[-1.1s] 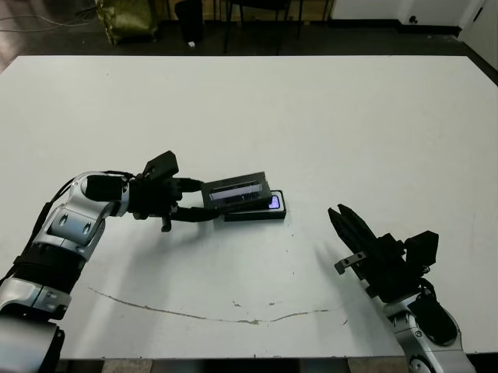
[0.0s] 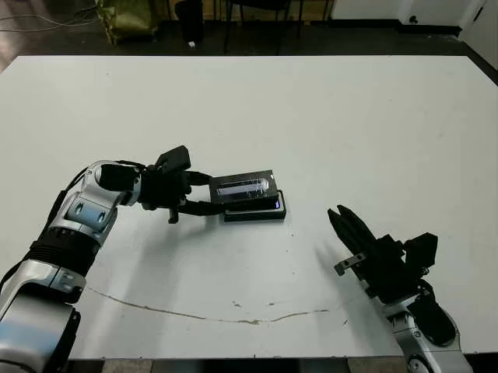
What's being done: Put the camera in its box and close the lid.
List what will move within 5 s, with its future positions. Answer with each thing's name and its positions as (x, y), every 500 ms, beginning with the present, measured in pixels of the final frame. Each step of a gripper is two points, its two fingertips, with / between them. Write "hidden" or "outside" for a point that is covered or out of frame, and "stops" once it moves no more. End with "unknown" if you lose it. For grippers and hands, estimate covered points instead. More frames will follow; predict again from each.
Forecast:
black box lid: (244, 190) (245, 195) (248, 196) (250, 199) (251, 200) (254, 200) stops
left gripper: (219, 180)/(226, 207) (220, 189)/(228, 215) (223, 193)/(230, 220) (225, 193)/(231, 222) (226, 193)/(232, 222) (229, 194)/(235, 222) (232, 194)/(237, 222) (234, 193)/(238, 223) (239, 192)/(241, 226) (243, 191)/(245, 228) (246, 189)/(245, 235)

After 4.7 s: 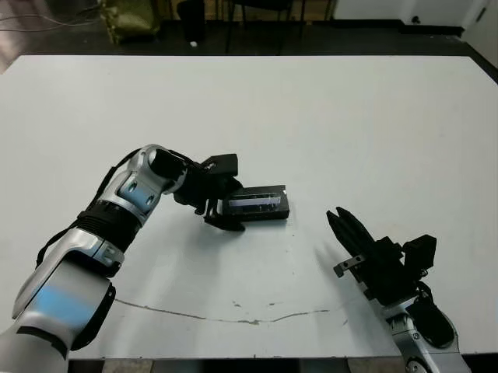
left gripper: (245, 190)/(246, 229) (247, 189)/(244, 239) (246, 159)/(240, 217) (232, 127)/(244, 181) (240, 145)/(258, 162) (255, 182)/(263, 187) (251, 192)/(257, 196) (242, 194)/(249, 198) (208, 186)/(215, 188) (135, 162)/(143, 161) (91, 148)/(100, 145)
right gripper: (327, 211)/(337, 207) (327, 212)/(337, 208) (326, 213)/(336, 209) (326, 212)/(336, 208) (326, 212)/(336, 208) (326, 211)/(336, 207) (326, 210)/(336, 206) (327, 210)/(337, 206) (332, 200)/(342, 197) (343, 177)/(354, 174) (349, 163)/(362, 161)

